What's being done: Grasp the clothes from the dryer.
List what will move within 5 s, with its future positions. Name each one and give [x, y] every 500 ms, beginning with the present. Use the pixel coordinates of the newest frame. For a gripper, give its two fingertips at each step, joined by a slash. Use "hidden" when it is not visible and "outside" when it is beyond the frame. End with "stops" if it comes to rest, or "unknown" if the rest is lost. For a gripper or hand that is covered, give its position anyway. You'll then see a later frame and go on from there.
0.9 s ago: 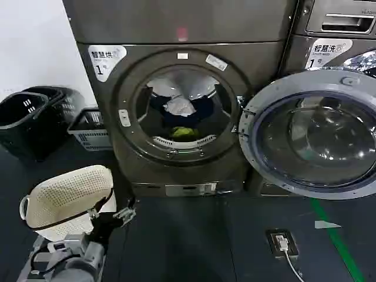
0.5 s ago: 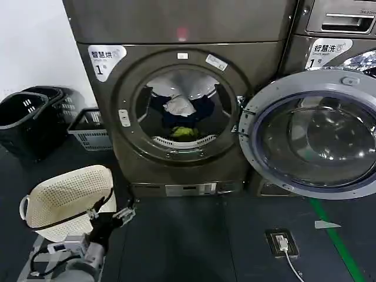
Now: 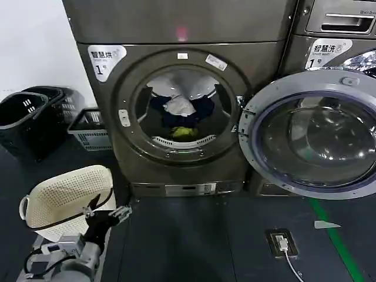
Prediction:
yellow-green cloth: [184, 133] [172, 133] [163, 133] [154, 133] [154, 135] [156, 140] [155, 148] [153, 157] [153, 161] stops
robot's left gripper: [107, 198]/[131, 198] [106, 197]/[130, 196] [106, 197]/[130, 196] [107, 195]/[131, 195] [108, 192]/[132, 192] [108, 191]/[132, 191] [109, 191]/[133, 191] [108, 190]/[132, 191] [116, 168]/[138, 169] [133, 137]/[152, 137] [141, 124]/[158, 124]

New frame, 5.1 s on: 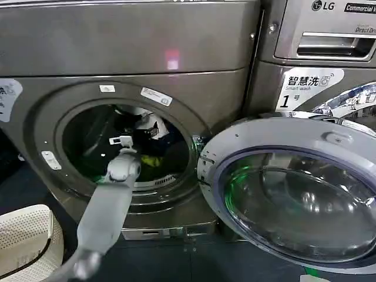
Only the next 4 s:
yellow-green cloth: [153, 161] [153, 161] [153, 161] [153, 161] [154, 163] [157, 162] [154, 154] [148, 144] [143, 135]
robot's left gripper: [142, 122]/[159, 122] [155, 121]/[170, 125] [170, 144]/[177, 156] [156, 162]/[156, 177] [149, 175]/[149, 176] [157, 173]/[157, 173] [171, 144]/[171, 144] [153, 125]/[153, 125] [140, 128]/[140, 128]

